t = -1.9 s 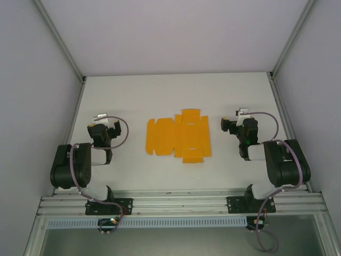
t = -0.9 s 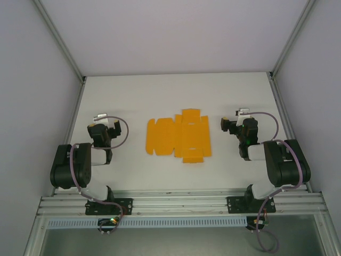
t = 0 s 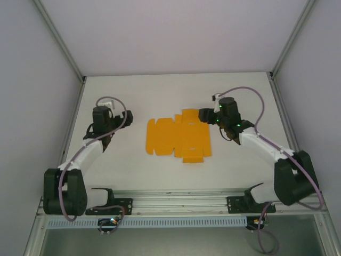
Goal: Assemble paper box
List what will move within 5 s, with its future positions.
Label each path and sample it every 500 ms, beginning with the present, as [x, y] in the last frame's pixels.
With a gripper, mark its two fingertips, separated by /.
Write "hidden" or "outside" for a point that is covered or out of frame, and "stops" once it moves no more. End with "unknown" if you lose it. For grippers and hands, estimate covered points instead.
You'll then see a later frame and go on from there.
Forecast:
orange paper box: [180, 137] [180, 137] [180, 136] [181, 133] [182, 128] [184, 111] [184, 101] [180, 106] [173, 124] [171, 133] [172, 139]
robot's left gripper: [110, 116]/[127, 112] [135, 129]/[149, 124] [146, 133]/[158, 128] [153, 129]/[161, 126] [158, 120]/[158, 120] [157, 96]/[157, 96] [154, 95]/[154, 95] [136, 108]/[147, 105] [122, 133]/[137, 126] [136, 125]/[149, 120] [154, 103]/[167, 101]
robot's right gripper: [203, 110]/[214, 110] [199, 131]/[205, 132] [200, 130]/[205, 130] [200, 129]/[205, 130] [199, 129]/[208, 130] [211, 114]/[224, 114] [213, 112]/[216, 110] [212, 115]/[212, 115] [201, 128]/[201, 128] [191, 124]/[191, 124] [187, 121]/[187, 121]

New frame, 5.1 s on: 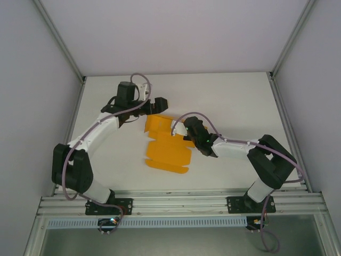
orange paper box: [172, 141] [175, 140] [177, 138] [176, 137] [175, 137] [173, 138] [171, 140] [171, 142] [173, 144] [176, 140] [176, 135]
robot's left gripper: [155, 105]/[168, 103] [159, 115]/[169, 114] [164, 118]/[174, 116] [167, 114]/[170, 113] [155, 116]/[169, 114] [145, 128]/[160, 127] [143, 129]/[149, 127] [151, 129]/[161, 129] [157, 132]/[165, 132] [150, 127]/[166, 128] [124, 120]/[140, 115]

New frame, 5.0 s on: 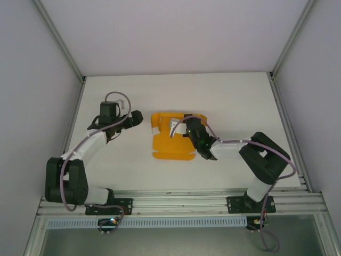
orange paper box: [176, 135] [178, 136] [178, 137] [177, 137] [177, 136] [176, 136] [176, 136] [175, 137] [173, 137] [170, 135] [169, 134]
robot's left gripper: [124, 120]/[140, 115] [138, 121]/[150, 119] [153, 125]/[162, 127] [161, 124]/[165, 125] [163, 120]/[166, 121] [163, 119]/[163, 119] [161, 119]/[164, 120] [161, 119]/[163, 119] [159, 117]/[160, 117] [155, 115]/[156, 115] [155, 114]/[156, 114]
robot's right gripper: [186, 114]/[186, 114] [186, 118]/[186, 118] [186, 118]/[186, 118] [187, 119]/[187, 119] [187, 120]/[187, 120] [186, 120]/[186, 120] [186, 120]/[186, 120] [186, 119]/[186, 119] [187, 126]/[194, 113] [198, 110]/[217, 97] [190, 120]/[206, 107]

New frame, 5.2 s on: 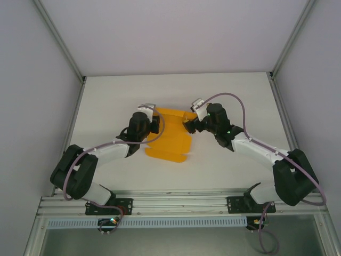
orange paper box: [169, 134] [174, 130] [171, 131] [171, 130] [172, 131] [170, 130] [169, 131] [169, 134] [171, 134] [175, 132] [179, 130]
robot's right gripper: [187, 118]/[203, 106] [185, 107]/[204, 100] [203, 120]/[222, 114] [198, 124]/[217, 118] [187, 116]/[204, 109] [188, 118]/[207, 111] [211, 119]/[230, 115] [191, 125]/[197, 120] [182, 122]/[187, 118] [188, 110]/[188, 110] [193, 110]/[193, 110]

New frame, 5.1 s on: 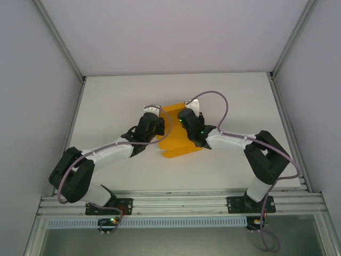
orange paper box: [180, 130] [173, 133] [167, 136] [160, 140] [163, 140] [163, 140] [163, 140] [163, 138] [163, 132] [165, 122] [167, 111]
robot's left gripper: [158, 117]/[159, 117] [154, 115]/[154, 115] [160, 114]/[160, 115] [172, 130]/[172, 131] [176, 125]/[173, 137] [169, 107]/[173, 127] [113, 119]/[133, 118] [111, 135]/[130, 130] [111, 136]/[130, 130] [125, 127]/[140, 121] [156, 110]/[164, 110]
robot's right gripper: [192, 110]/[195, 110] [179, 119]/[196, 111] [216, 120]/[236, 122] [223, 131]/[242, 134] [223, 133]/[241, 136] [207, 128]/[224, 125] [175, 129]/[180, 118] [175, 132]/[176, 127] [175, 128]/[175, 128] [175, 112]/[175, 112] [170, 111]/[170, 110]

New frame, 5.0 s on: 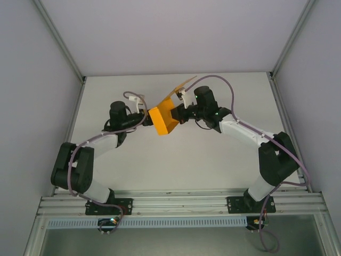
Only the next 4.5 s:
orange paper box: [167, 111] [172, 111] [177, 111] [180, 116] [182, 120] [184, 123] [184, 124] [184, 124] [186, 126] [184, 124]
robot's left gripper: [156, 110]/[164, 110] [155, 108]/[164, 107] [130, 121]/[147, 118] [122, 127]/[140, 124] [124, 126]/[143, 124] [137, 113]/[154, 115] [159, 103]/[167, 111] [166, 109]/[167, 112] [169, 113]/[169, 113] [167, 112]/[167, 112]
robot's right gripper: [170, 111]/[170, 110] [172, 107]/[172, 107] [194, 115]/[195, 115] [199, 136]/[199, 136] [196, 138]/[201, 137] [191, 126]/[209, 123] [196, 110]/[206, 103] [202, 114]/[206, 110] [201, 114]/[206, 108] [204, 115]/[204, 115]

